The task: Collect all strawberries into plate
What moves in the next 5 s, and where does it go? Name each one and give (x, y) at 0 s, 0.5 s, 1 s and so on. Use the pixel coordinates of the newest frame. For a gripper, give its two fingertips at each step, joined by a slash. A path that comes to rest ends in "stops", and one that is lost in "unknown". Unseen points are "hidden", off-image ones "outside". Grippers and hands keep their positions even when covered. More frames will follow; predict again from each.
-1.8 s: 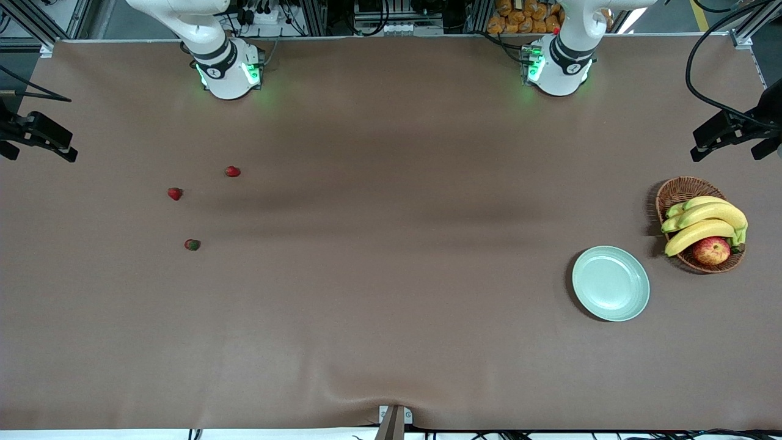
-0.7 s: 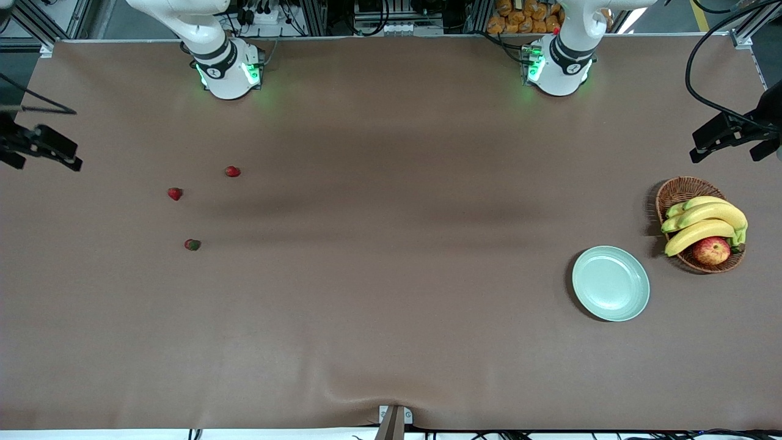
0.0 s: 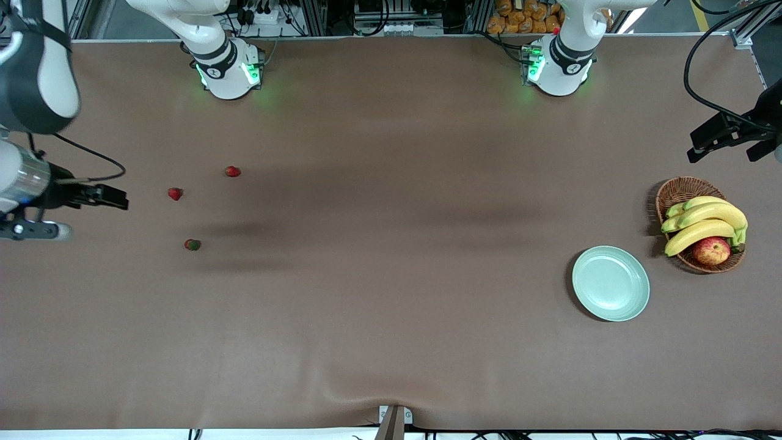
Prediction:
robot's right gripper: (82, 204)/(125, 205) (128, 227)/(165, 227) (162, 243)/(194, 243) (171, 246)/(202, 246) (171, 245)/(202, 245) (184, 241)/(196, 242) (180, 247)/(192, 247) (193, 253)/(207, 251) (243, 249)/(257, 245) (301, 236)/(315, 231) (347, 219)/(359, 213)

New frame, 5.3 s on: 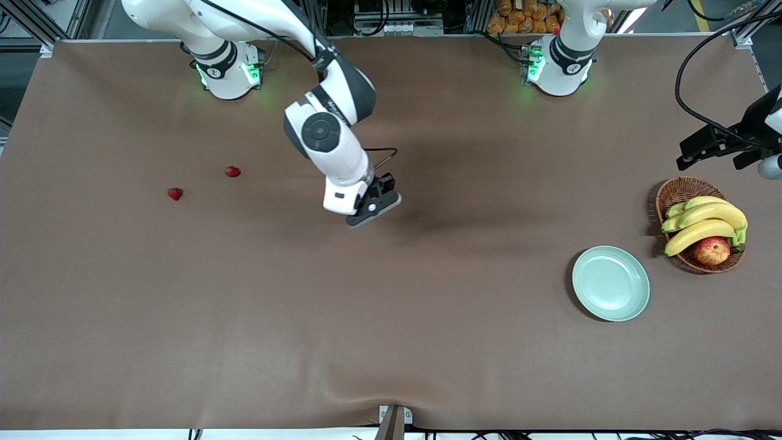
robot's left gripper: (681, 166)/(733, 165) (680, 167)/(732, 166) (680, 168)/(732, 166) (680, 168)/(731, 167) (668, 171)/(717, 171) (626, 189)/(670, 192) (559, 212)/(602, 215) (496, 225)/(537, 227) (455, 227)/(493, 232) (425, 228)/(461, 233) (410, 227)/(444, 230)
robot's right gripper: (372, 210)/(383, 203) (398, 207)/(409, 200) (410, 220)/(420, 213) (410, 230)/(430, 216) (369, 245)/(400, 229) (293, 252)/(328, 241) (205, 238)/(242, 232) (133, 225)/(169, 223) (114, 207)/(147, 207) (127, 203)/(159, 203) (136, 201)/(165, 201)

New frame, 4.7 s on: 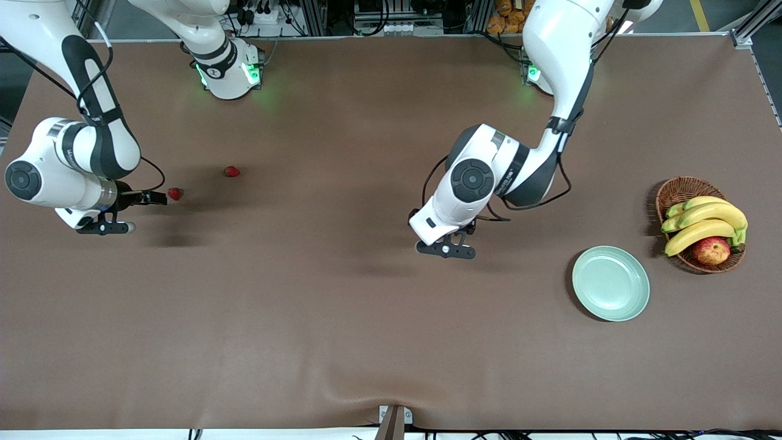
red strawberry: (175, 193) (175, 193) (175, 193) (175, 193) (175, 193) (173, 198) (164, 222) (179, 241) (223, 246) hidden hidden
robot's left gripper: (419, 227)/(453, 231) (406, 226)/(438, 229) (407, 222)/(436, 224) (405, 220)/(431, 221) (406, 222)/(429, 223) (408, 223)/(426, 223) (414, 227)/(426, 227) (453, 243)/(466, 244) (512, 261)/(525, 261) (577, 256)/(590, 257) (613, 253)/(626, 255)
robot's right gripper: (133, 201)/(163, 201) (140, 202)/(170, 201) (151, 200)/(180, 198) (158, 195)/(186, 193) (168, 191)/(182, 190) (170, 195)/(180, 194) (161, 222)/(172, 220) (175, 242)/(187, 238) (211, 247)/(222, 242) (275, 255)/(286, 249) (349, 250)/(359, 244)

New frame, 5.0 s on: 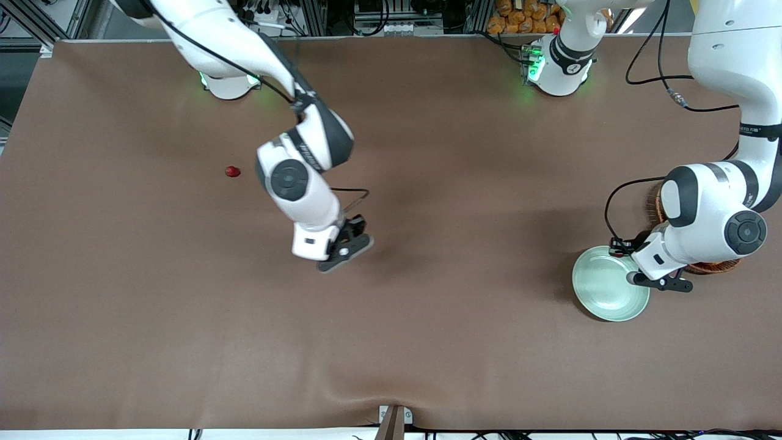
robot's left gripper: (612, 251)/(625, 253) (610, 271)/(623, 273) (604, 274)/(623, 277) (602, 278)/(637, 284) (586, 283)/(622, 292) (540, 281)/(576, 287) (462, 260)/(498, 265) (419, 240)/(453, 245) (393, 247)/(426, 254) (379, 252)/(407, 260) (374, 254)/(396, 262)
robot's right gripper: (345, 251)/(355, 244) (378, 247)/(387, 240) (386, 254)/(393, 247) (381, 264)/(402, 242) (353, 282)/(380, 260) (292, 270)/(322, 252) (242, 230)/(273, 218) (227, 194)/(256, 183) (218, 182)/(246, 175) (221, 170)/(248, 164) (219, 169)/(246, 164)

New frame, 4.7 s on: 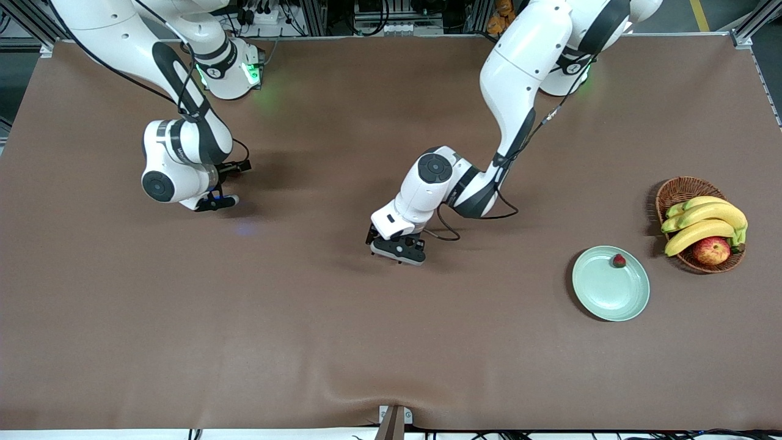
red strawberry: hidden hidden hidden hidden hidden (256, 241) (280, 249) hidden (377, 269) (402, 263) (409, 262)
robot's left gripper: (373, 252)/(398, 260) (377, 256)/(398, 264) (380, 255)/(399, 263) (386, 258)/(395, 261) (408, 263)/(418, 265) (467, 279)/(477, 283) (550, 290)/(560, 295) (604, 288)/(614, 293) (604, 285)/(621, 295) (591, 285)/(624, 305) (574, 290)/(608, 307)
robot's right gripper: (219, 169)/(246, 164) (220, 169)/(245, 165) (227, 168)/(238, 166) (228, 177)/(239, 175) (224, 217)/(235, 214) (249, 245)/(262, 240) (294, 265)/(306, 258) (338, 274)/(349, 266) (372, 276)/(382, 267) (398, 269)/(406, 260) (402, 266)/(412, 257)

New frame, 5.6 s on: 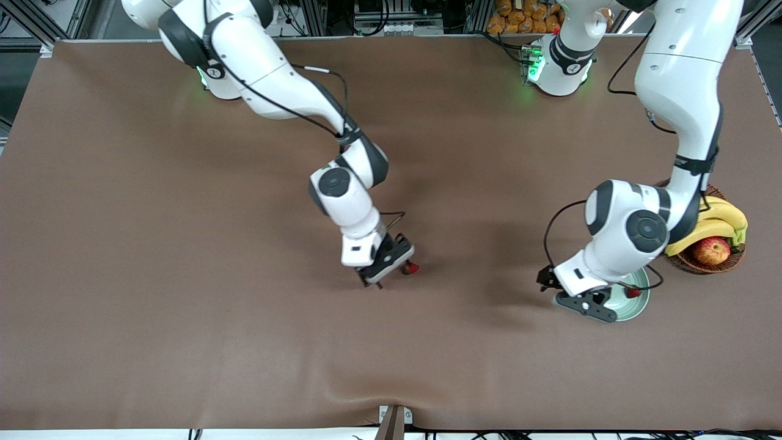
red strawberry: (411, 268) (415, 274) (415, 275) (415, 275) (415, 275) (415, 275) (415, 275) (415, 275) (415, 275) (416, 278) (419, 284)
robot's left gripper: (542, 290)/(577, 302) (495, 282)/(530, 290) (462, 279)/(497, 284) (421, 264)/(456, 269) (405, 261)/(438, 270) (405, 272)/(433, 281) (405, 274)/(429, 282) (404, 274)/(426, 282) (406, 275)/(423, 281) (407, 276)/(420, 281) (417, 289)/(429, 293)
robot's right gripper: (379, 288)/(406, 268) (317, 305)/(349, 288) (233, 269)/(268, 257) (139, 214)/(178, 206) (91, 169)/(135, 165) (78, 150)/(123, 148) (58, 141)/(105, 144) (37, 138)/(86, 142) (37, 138)/(87, 142) (29, 137)/(81, 141) (22, 137)/(74, 141)

